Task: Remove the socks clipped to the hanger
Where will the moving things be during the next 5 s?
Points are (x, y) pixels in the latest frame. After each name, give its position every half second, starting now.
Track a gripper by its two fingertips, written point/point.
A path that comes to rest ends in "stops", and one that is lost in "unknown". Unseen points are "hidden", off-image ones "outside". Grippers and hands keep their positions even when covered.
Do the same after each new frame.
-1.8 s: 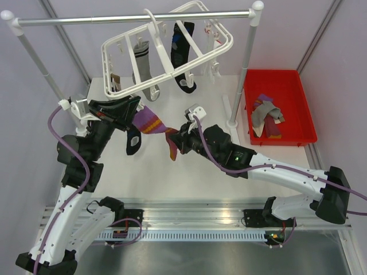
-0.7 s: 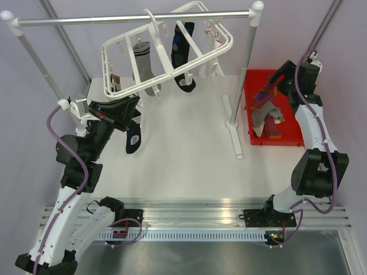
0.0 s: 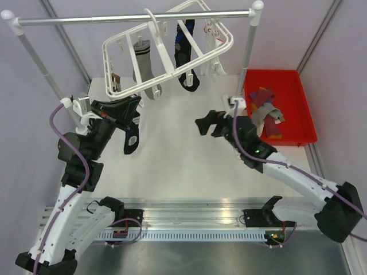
black and blue sock: (131, 128) (132, 126) (130, 125) (131, 125) (132, 123) (131, 123) (130, 120) (130, 119) (136, 119) (142, 120) (142, 120)
brown and beige sock: (117, 94) (117, 93) (118, 92) (119, 92) (122, 91) (119, 92) (118, 93) (118, 95) (122, 101) (126, 105) (126, 105)
robot's left gripper: (138, 95)/(139, 95) (140, 93)/(140, 93) (140, 92)/(140, 93) (141, 93)/(141, 93) (139, 96)/(149, 99) (133, 103)/(147, 108) (121, 116)/(138, 116) (108, 122)/(126, 117) (108, 122)/(126, 115) (109, 119)/(126, 111) (116, 119)/(132, 112)
robot's right gripper: (197, 120)/(214, 119) (134, 125)/(153, 117) (116, 119)/(136, 111) (126, 117)/(135, 114) (134, 121)/(134, 121) (132, 123)/(132, 123) (133, 122)/(133, 122) (134, 123)/(134, 123) (140, 123)/(140, 123) (146, 122)/(146, 122) (150, 121)/(150, 121)

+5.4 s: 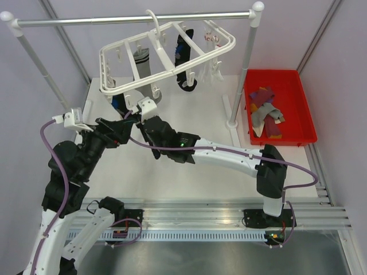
black and blue sock: (135, 120) (137, 114) (138, 107) (144, 107) (162, 109) (177, 109) (181, 111) (181, 115) (179, 121) (178, 122) (176, 122)
brown and beige sock: (116, 99) (117, 100) (117, 101) (119, 103) (125, 110) (131, 118) (144, 119) (149, 118) (134, 119) (144, 122) (139, 121)
grey sock with black stripes: (145, 76) (145, 75) (145, 73) (144, 75) (140, 76) (131, 87) (126, 91) (123, 91) stops
black and blue sock: (184, 61) (186, 63) (187, 65) (183, 63) (178, 57) (158, 62) (147, 66) (145, 67) (148, 65) stops
white sock with red trim: (207, 56) (208, 59) (209, 62) (208, 58) (203, 50) (187, 46) (175, 44) (169, 43) (172, 43) (178, 44) (179, 44)
white sock with red trim: (217, 61) (217, 64) (218, 67) (217, 64) (215, 52) (202, 46) (191, 43) (186, 42) (188, 42) (193, 42) (194, 42)
robot's left gripper: (117, 121)/(132, 118) (119, 123)/(133, 125) (103, 123)/(118, 120) (109, 124)/(126, 118) (116, 124)/(132, 119) (122, 119)/(138, 116) (138, 107)/(151, 112) (146, 103)/(158, 113) (144, 98)/(156, 109) (141, 90)/(154, 97) (143, 89)/(149, 92)
robot's right gripper: (144, 122)/(144, 122) (144, 118)/(144, 118) (149, 110)/(149, 110) (158, 111)/(158, 111) (178, 105)/(178, 105) (192, 103)/(192, 103) (197, 105)/(197, 105) (188, 115)/(188, 115) (186, 123)/(186, 123) stops

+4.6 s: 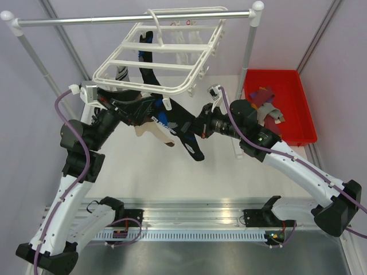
black and blue sock: (178, 123) (175, 122) (182, 123) (212, 128) (249, 130) (270, 115) (273, 110) (274, 106) stops
brown and beige sock: (148, 123) (137, 121) (148, 122) (147, 126) (146, 129) (141, 127) (141, 127) (141, 127) (142, 126) (140, 125) (142, 123)
robot's left gripper: (140, 89)/(153, 96) (145, 89)/(148, 91) (146, 90)/(146, 90) (145, 90)/(145, 90) (144, 91)/(144, 91) (144, 92)/(144, 92) (145, 92)/(145, 92) (145, 92)/(145, 92) stops
robot's right gripper: (185, 126)/(185, 126) (185, 125)/(185, 125) (187, 126)/(187, 126) (201, 128)/(201, 128) (247, 119)/(247, 119) (276, 105)/(276, 105) (279, 82)/(287, 88) (245, 91)/(261, 97) (164, 140)/(178, 130) (134, 135)/(150, 123) (129, 133)/(144, 123)

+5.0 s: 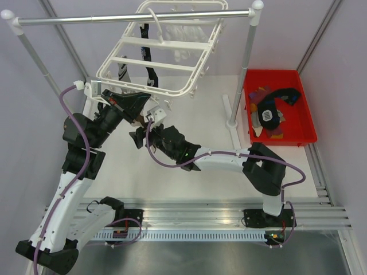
brown and beige sock: (142, 123) (139, 123) (148, 120) (154, 116) (157, 116) (160, 117) (160, 117) (164, 132) (208, 120) (255, 107) (259, 111)
grey sock with black stripes: (127, 87) (126, 86) (126, 89) (125, 90) (125, 91) (126, 92) (128, 94) (129, 95) (130, 94) stops
black and blue sock: (149, 58) (148, 57) (146, 64) (147, 67) (144, 65) (146, 66) (145, 65) (147, 69) (147, 67) (146, 66) (145, 64)
white sock with red trim: (178, 39) (178, 37) (177, 49) (175, 47) (173, 50) (166, 45) (168, 44) (179, 47) (180, 46) (177, 44) (177, 41)
white sock with red trim: (194, 37) (194, 36) (192, 46) (191, 45) (192, 48) (184, 43) (185, 42) (192, 44) (194, 43) (191, 41) (192, 38)
robot's left gripper: (148, 92)/(148, 92) (148, 93)/(150, 94) (147, 100)/(157, 105) (133, 106)/(148, 111) (127, 103)/(144, 106) (131, 93)/(147, 95) (132, 88)/(144, 90) (139, 88)/(139, 88) (140, 89)/(140, 89) (143, 91)/(143, 91) (146, 92)/(146, 92)
robot's right gripper: (130, 132)/(144, 124) (141, 127)/(141, 127) (151, 127)/(151, 127) (162, 126)/(162, 126) (167, 123)/(167, 123) (169, 124)/(169, 124) (169, 124)/(169, 124) (170, 125)/(170, 125) (192, 123)/(192, 123) (264, 97)/(264, 97) (260, 99)/(275, 109)

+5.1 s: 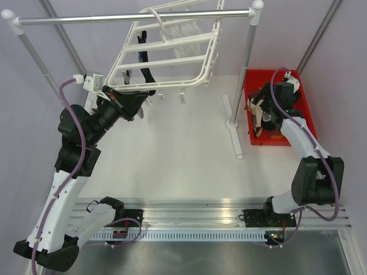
white clip hanger: (166, 46) (166, 46) (166, 46) (167, 45) (167, 45) (166, 47) (160, 57) (161, 56) (160, 56) (158, 56) (161, 53)
black and blue sock: (144, 63) (146, 65) (145, 64) (146, 62) (145, 63) (146, 63) (145, 70) (153, 66) (144, 68) (139, 67) (142, 66)
white sock with red trim: (178, 40) (173, 41) (175, 40) (174, 40) (173, 40) (174, 43) (173, 58) (179, 46) (174, 55) (170, 51) (175, 49)
white sock with red trim: (193, 38) (189, 39) (191, 38) (190, 38) (188, 37) (189, 40) (190, 56) (194, 44) (191, 51) (184, 48) (188, 46)
robot's left gripper: (146, 92)/(146, 92) (146, 92)/(146, 92) (146, 92)/(146, 92) (148, 93)/(148, 93) (149, 93)/(149, 93) (147, 93)/(157, 96) (146, 102)/(156, 111) (141, 117)/(147, 121) (119, 106)/(119, 106) (109, 78)/(109, 78) (95, 64)/(95, 64)
robot's right gripper: (255, 99)/(270, 108) (181, 124)/(199, 120) (133, 121)/(151, 112) (123, 110)/(141, 103) (134, 102)/(136, 101) (134, 108)/(134, 108) (132, 111)/(132, 111) (134, 110)/(134, 110) (134, 111)/(134, 111) (131, 107)/(131, 107) (142, 110)/(142, 110)

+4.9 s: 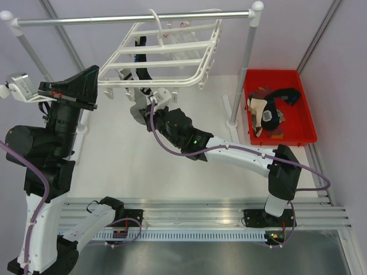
white clip hanger: (161, 53) (160, 56) (163, 55) (164, 54) (164, 54) (163, 54) (165, 53) (171, 53) (173, 52) (173, 51) (171, 49)
grey sock with black stripes: (135, 98) (143, 99) (146, 100) (148, 101) (147, 101) (147, 103) (150, 106) (155, 106) (165, 105) (178, 104) (183, 104)
black and blue sock: (142, 65) (142, 71) (140, 74) (139, 76) (139, 75) (139, 74) (139, 74) (135, 81) (129, 90) (129, 95) (122, 107)
white sock with red trim: (175, 47) (171, 58) (171, 57) (170, 57) (168, 58) (167, 58) (165, 58) (160, 57) (145, 60) (139, 65) (133, 66)
white sock with red trim: (189, 45) (183, 54) (183, 53) (183, 52) (182, 52) (181, 52) (180, 51) (175, 51) (161, 52) (152, 53) (147, 52)
robot's left gripper: (97, 64)/(97, 64) (88, 60)/(88, 60) (89, 59)/(89, 59) (97, 65)/(97, 65) (92, 67)/(93, 66) (108, 78)/(110, 75) (115, 81)/(115, 79) (120, 81)/(120, 81) (124, 88)/(124, 89) (128, 93)/(129, 95) (142, 99)/(144, 102)
robot's right gripper: (141, 110)/(141, 110) (149, 107)/(149, 107) (156, 108)/(156, 108) (157, 108)/(157, 108) (157, 109)/(157, 109) (154, 111)/(154, 111) (157, 116)/(157, 116) (163, 114)/(163, 114) (175, 112)/(175, 112) (189, 106)/(189, 106) (188, 107)/(188, 107)

